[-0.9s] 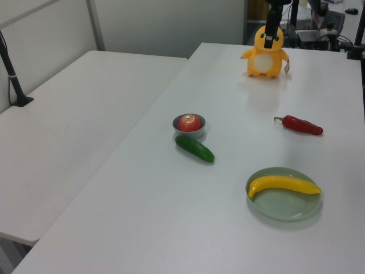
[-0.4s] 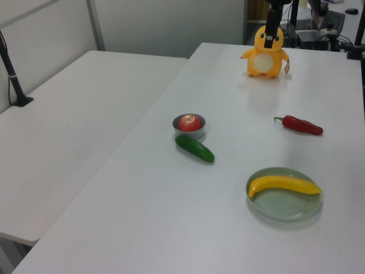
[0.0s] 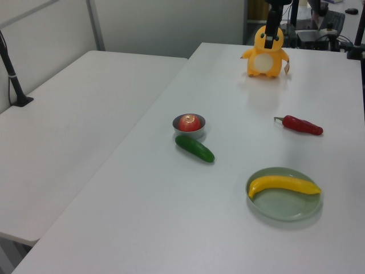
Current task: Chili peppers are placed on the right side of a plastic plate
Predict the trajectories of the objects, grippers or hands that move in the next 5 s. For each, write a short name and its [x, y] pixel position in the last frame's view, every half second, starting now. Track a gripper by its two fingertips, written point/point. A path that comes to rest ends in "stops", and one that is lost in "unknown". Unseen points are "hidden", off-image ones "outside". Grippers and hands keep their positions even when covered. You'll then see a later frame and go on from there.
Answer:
red chili pepper: [301, 125] [301, 125] [301, 125] [301, 125] [301, 125] [301, 125] [301, 125] [301, 125] [304, 122] [314, 116] [310, 135]
gripper: [273, 40]/[268, 48] [273, 43]/[269, 52] [278, 57]/[277, 66] [295, 75]/[295, 85] [302, 95]/[300, 106] [295, 109]/[292, 120] [295, 115]/[292, 127] [295, 124]/[293, 130] [297, 123]/[296, 128] [308, 117]/[307, 122] [304, 136]/[303, 142]

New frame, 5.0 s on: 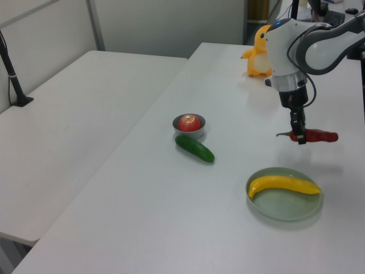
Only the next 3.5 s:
red chili pepper: [310, 136] [298, 155] [297, 163] [298, 167] stops
gripper: [304, 137]/[303, 142] [290, 157]/[290, 163] [289, 159]/[289, 166] [287, 149]/[285, 162] [285, 98]/[280, 109] [290, 49]/[282, 59] [276, 41]/[270, 50] [274, 36]/[269, 45]

